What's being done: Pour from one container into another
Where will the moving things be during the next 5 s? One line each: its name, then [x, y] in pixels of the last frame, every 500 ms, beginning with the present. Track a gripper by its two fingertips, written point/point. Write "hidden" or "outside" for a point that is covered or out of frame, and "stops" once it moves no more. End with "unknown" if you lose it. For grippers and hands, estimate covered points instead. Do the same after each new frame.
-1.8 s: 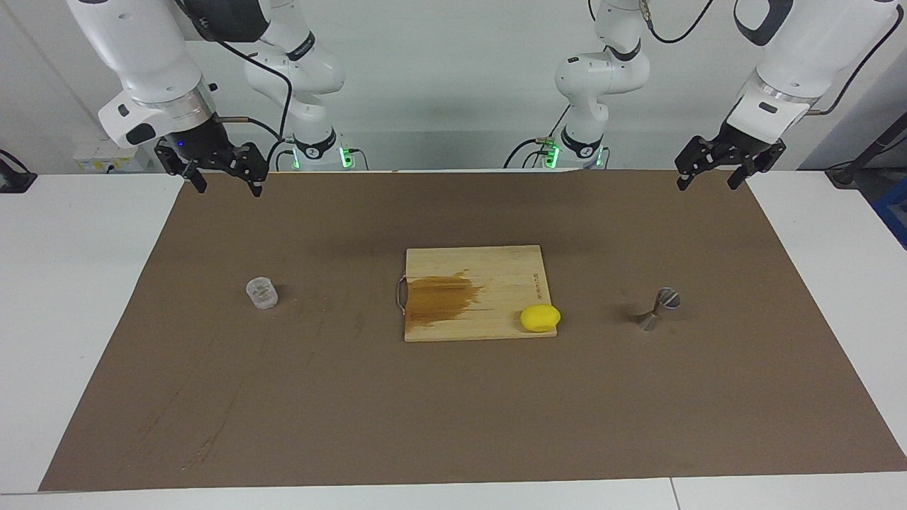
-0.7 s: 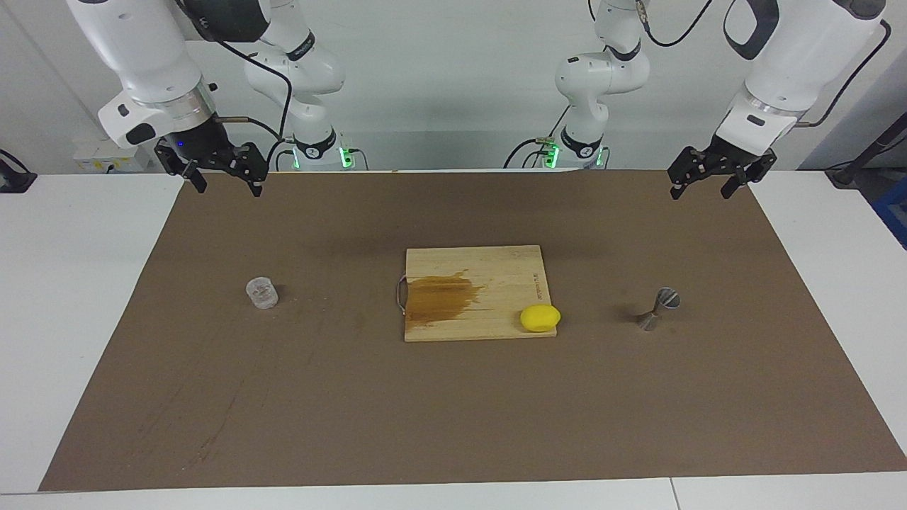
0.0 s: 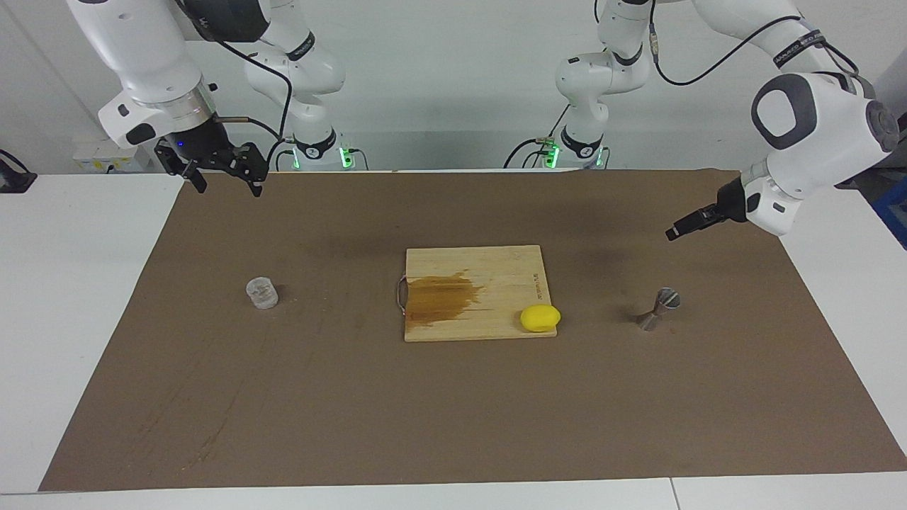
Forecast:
metal jigger: [659, 309] [659, 309] [659, 309] [659, 309] [659, 309] [658, 309] [655, 309] [612, 310] [533, 302] [457, 285] [442, 283]
robot's left gripper: [671, 236]/[698, 225] [686, 274]/[670, 244] [701, 296]/[666, 267] [694, 304]/[658, 276] [685, 310]/[651, 284] [680, 310]/[652, 289] [673, 308]/[654, 293] [646, 313]/[627, 295] [533, 302]/[518, 282] [456, 284]/[444, 265] [448, 288]/[436, 271]

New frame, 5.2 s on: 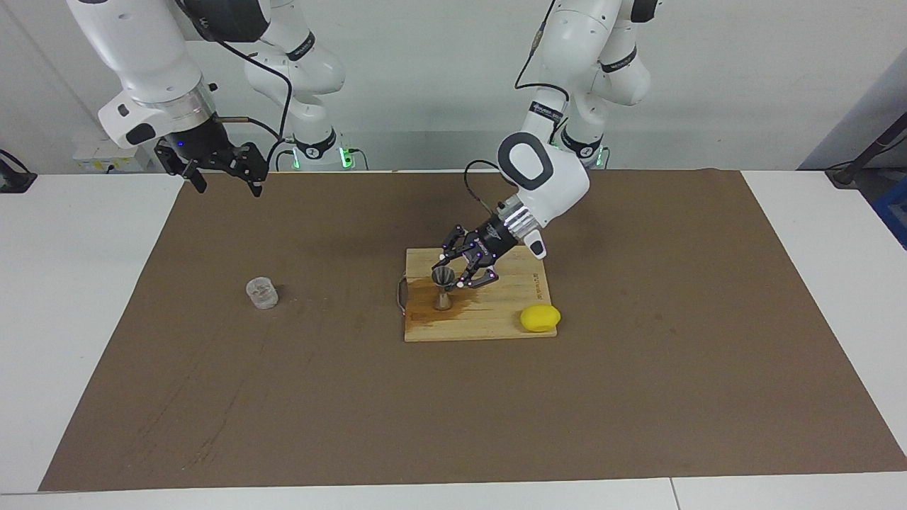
small clear glass: [262, 293] [262, 293] [262, 293] [262, 293] [262, 293] [262, 293] [262, 293] [262, 293] [263, 290] [265, 286] [286, 292]
robot's left gripper: [447, 290]/[436, 272] [453, 293]/[434, 265] [465, 283]/[441, 249] [567, 302]/[538, 275] [657, 309]/[643, 291] [660, 276]/[678, 255] [664, 236]/[703, 229] [676, 200]/[722, 199] [673, 194]/[719, 194] [678, 179]/[724, 177] [673, 177]/[719, 175]
robot's right gripper: [205, 188]/[256, 192] [205, 188]/[256, 192] [205, 188]/[256, 192] [206, 198]/[239, 208] [217, 223]/[229, 253] [230, 265]/[227, 298] [243, 283]/[241, 316] [253, 284]/[251, 316] [263, 279]/[261, 310] [270, 282]/[269, 300] [279, 285]/[279, 303]

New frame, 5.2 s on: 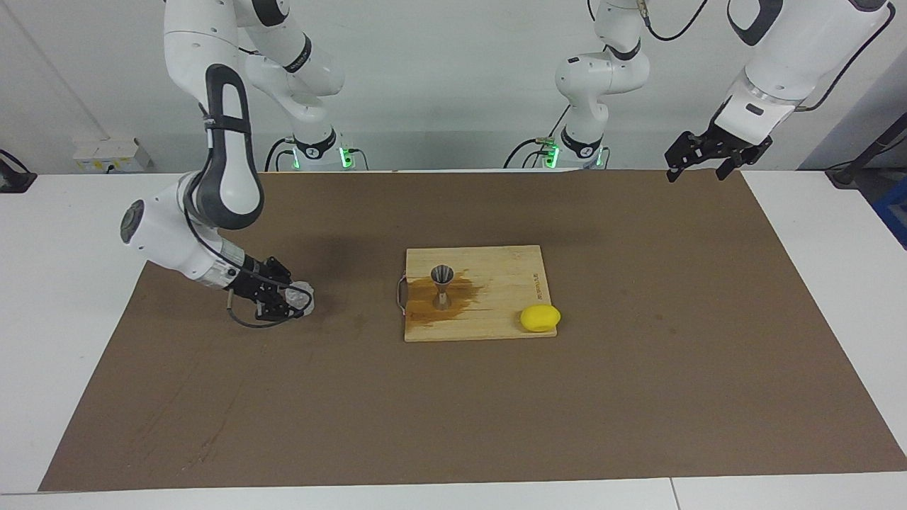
small clear glass: [299, 297] [358, 302] [402, 293] [418, 286] [421, 284] [419, 281] [419, 277] [419, 274] stops
robot's right gripper: [300, 295]/[299, 314] [362, 301]/[361, 320] [400, 293]/[398, 312] [411, 287]/[411, 305] [414, 284]/[417, 302] [414, 278]/[419, 294] [412, 275]/[420, 290] [412, 273]/[421, 288] [416, 269]/[423, 285] stops

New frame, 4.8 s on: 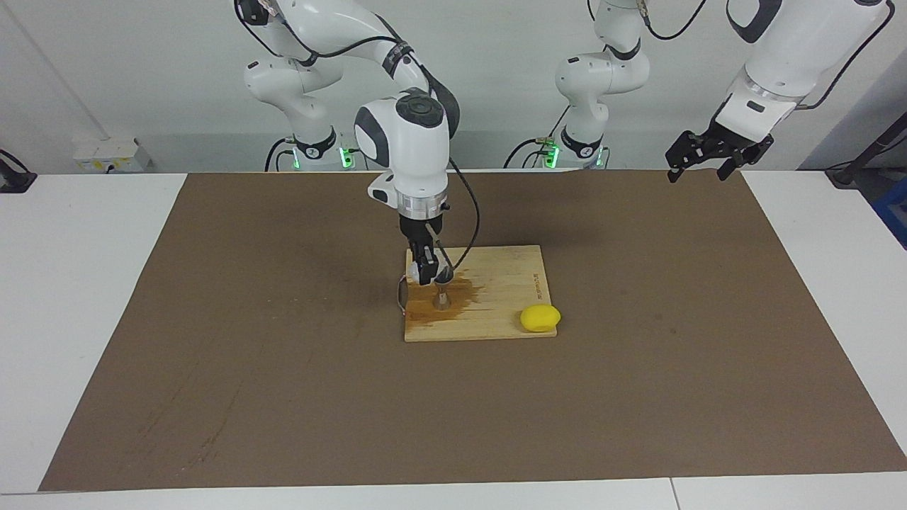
small clear glass: [424, 268] [421, 270] [396, 284] [352, 295] [324, 298] [313, 296] stops
robot's right gripper: [418, 266]/[424, 282] [412, 268]/[415, 286] [388, 283]/[386, 302] [354, 293]/[349, 314] [324, 295]/[318, 314] [315, 293]/[310, 311] [319, 291]/[315, 309] [318, 284]/[312, 312] [290, 275]/[280, 308] [267, 259]/[270, 288] [276, 247]/[299, 268]

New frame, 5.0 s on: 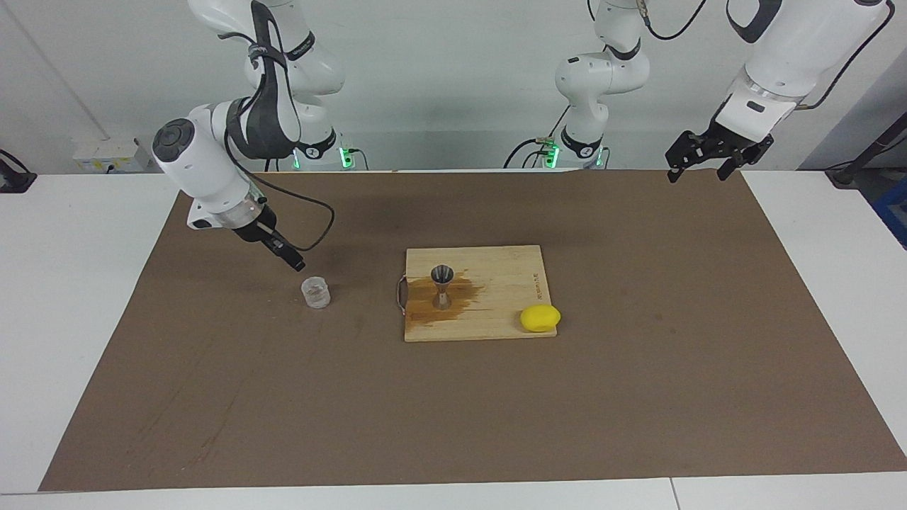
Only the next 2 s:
robot's right gripper: [277, 247]/[300, 268] [266, 250]/[305, 258] [226, 216]/[274, 221] [209, 197]/[258, 203] [206, 201]/[256, 208]

